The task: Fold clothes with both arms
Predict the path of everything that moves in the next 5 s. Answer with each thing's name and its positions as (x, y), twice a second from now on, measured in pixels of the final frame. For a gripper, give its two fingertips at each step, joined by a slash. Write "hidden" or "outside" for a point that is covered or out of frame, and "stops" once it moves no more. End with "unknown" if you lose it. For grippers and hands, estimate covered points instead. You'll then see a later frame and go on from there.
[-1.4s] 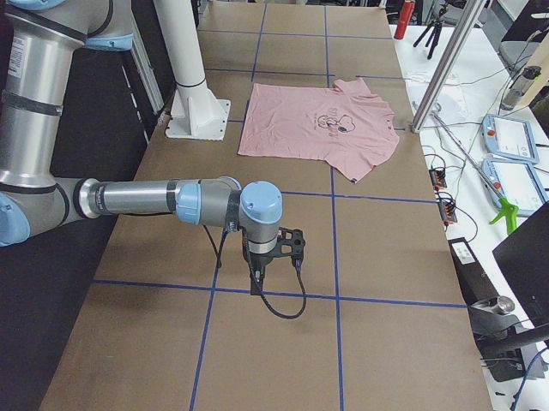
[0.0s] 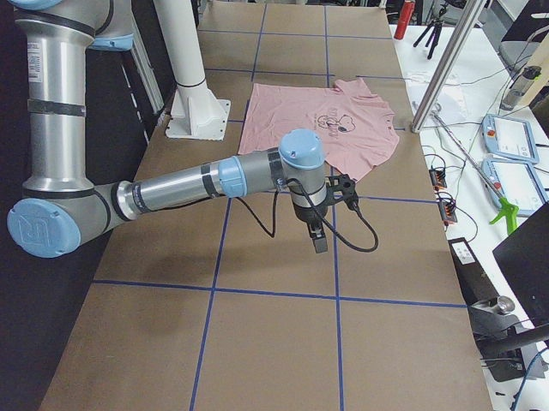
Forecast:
robot's right gripper: (310, 224)/(319, 251) (325, 205)/(335, 232) (346, 176)/(352, 201) (355, 162)/(357, 180) (355, 167)/(357, 180) (353, 174)/(355, 185) (353, 175)/(354, 185) (354, 174)/(355, 184) (355, 176)/(355, 184) (357, 175)/(357, 176) (356, 153)/(356, 153)

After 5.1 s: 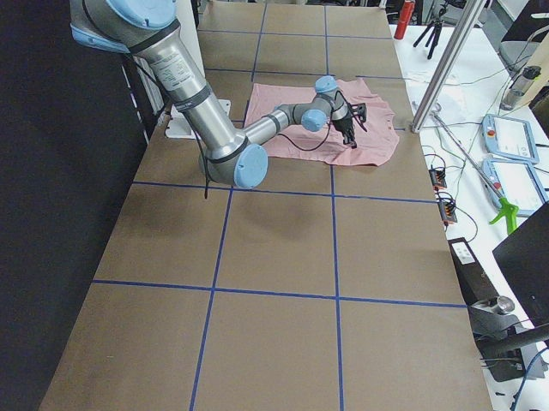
robot's left gripper: outside outside outside outside (334, 4)/(330, 10) (342, 40)/(341, 46) (352, 67)/(352, 73) (357, 75)/(357, 80) (357, 79)/(357, 83) stops
robot's right gripper: (355, 150)/(355, 150) (350, 136)/(350, 137) (354, 129)/(351, 139) (360, 127)/(360, 141) (368, 149)/(375, 167) (363, 179)/(374, 201) (360, 181)/(371, 203) (357, 182)/(368, 205) (355, 183)/(366, 206) stops

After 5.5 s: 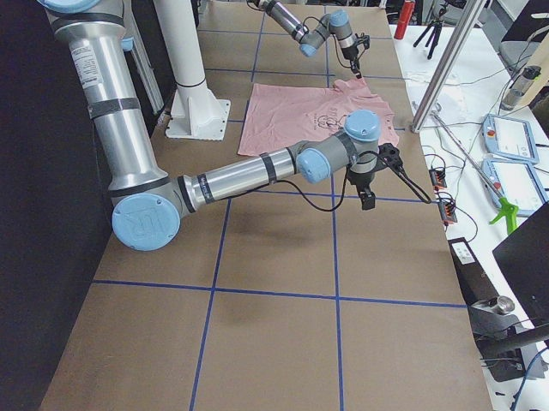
robot's left gripper: (359, 81)/(359, 81) (355, 78)/(355, 78) (353, 91)/(353, 91) (353, 95)/(353, 96) (347, 84)/(347, 92) (324, 70)/(321, 78) (300, 65)/(296, 71) (276, 71)/(274, 77) (264, 80)/(264, 85) (257, 83)/(257, 88) (257, 84)/(256, 88)
robot's right gripper: (354, 185)/(365, 208) (355, 185)/(365, 208) (354, 185)/(365, 208) (355, 183)/(366, 206) (349, 164)/(356, 186) (312, 135)/(312, 155) (268, 129)/(264, 147) (252, 129)/(247, 147) stops

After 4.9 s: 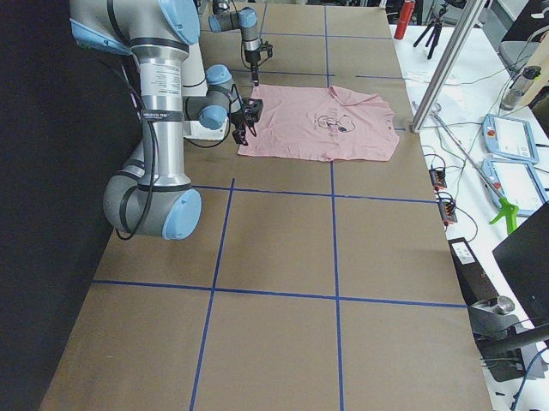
robot's right gripper: (252, 128)/(247, 145) (252, 128)/(247, 145) (252, 128)/(247, 145) (252, 128)/(247, 145) (251, 129)/(246, 146) (248, 137)/(243, 150) (246, 145)/(242, 155) (244, 148)/(241, 156) (241, 151)/(238, 157) (240, 153)/(238, 158) (240, 154)/(240, 154)

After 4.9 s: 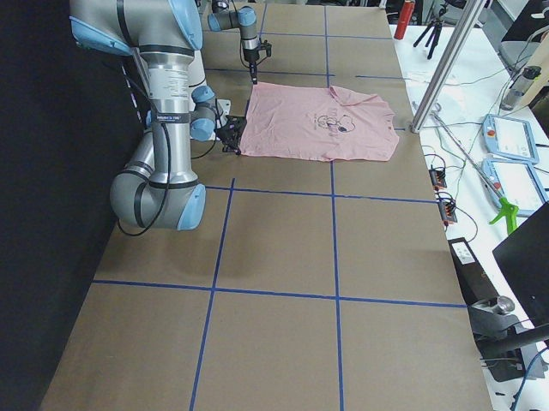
pink T-shirt: (317, 124) (315, 122) (307, 121) (295, 119) (297, 120) (305, 122) (308, 123) stops
robot's left gripper: (255, 86)/(255, 86) (254, 84)/(254, 84) (242, 58)/(242, 58) (242, 33)/(242, 33) (269, 46)/(268, 47) (303, 56)/(303, 56) (320, 69)/(320, 69) (325, 79)/(325, 79) (325, 85)/(325, 85) (324, 79)/(323, 84) (309, 69)/(306, 77)
robot's right gripper: (239, 154)/(239, 154) (242, 149)/(242, 149) (233, 121)/(233, 121) (229, 108)/(229, 108) (270, 111)/(270, 111) (315, 122)/(315, 122) (339, 135)/(339, 135) (344, 147)/(344, 147) (344, 153)/(344, 153) (344, 145)/(344, 153) (334, 142)/(336, 158)

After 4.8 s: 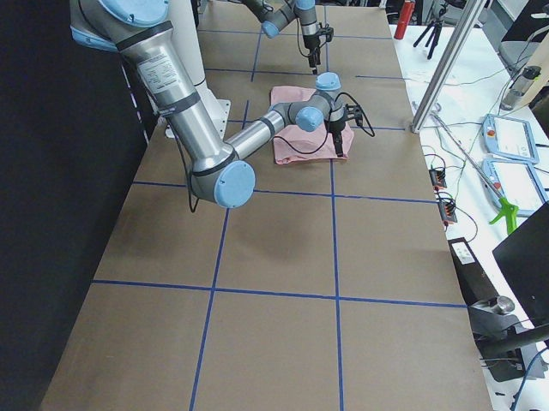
pink T-shirt: (311, 124) (311, 124) (311, 124) (311, 124) (311, 124) (315, 116) (320, 107) (326, 103) (332, 101) (339, 99) (339, 98)
robot's left gripper: (319, 69)/(316, 77) (295, 77)/(294, 84) (282, 87)/(281, 92) (275, 90)/(274, 95) (273, 93)/(273, 94) (282, 85)/(282, 85) (320, 68)/(320, 68) (358, 68)/(358, 68) (361, 61)/(359, 67) (363, 53)/(358, 64) (363, 52)/(358, 64)
robot's right gripper: (340, 143)/(341, 155) (331, 143)/(334, 159) (330, 143)/(333, 159) (330, 142)/(333, 159) (330, 142)/(333, 158) (330, 142)/(332, 158) (329, 142)/(332, 158) (329, 141)/(331, 157) (330, 133)/(332, 150) (336, 112)/(333, 126) (328, 113)/(326, 122)

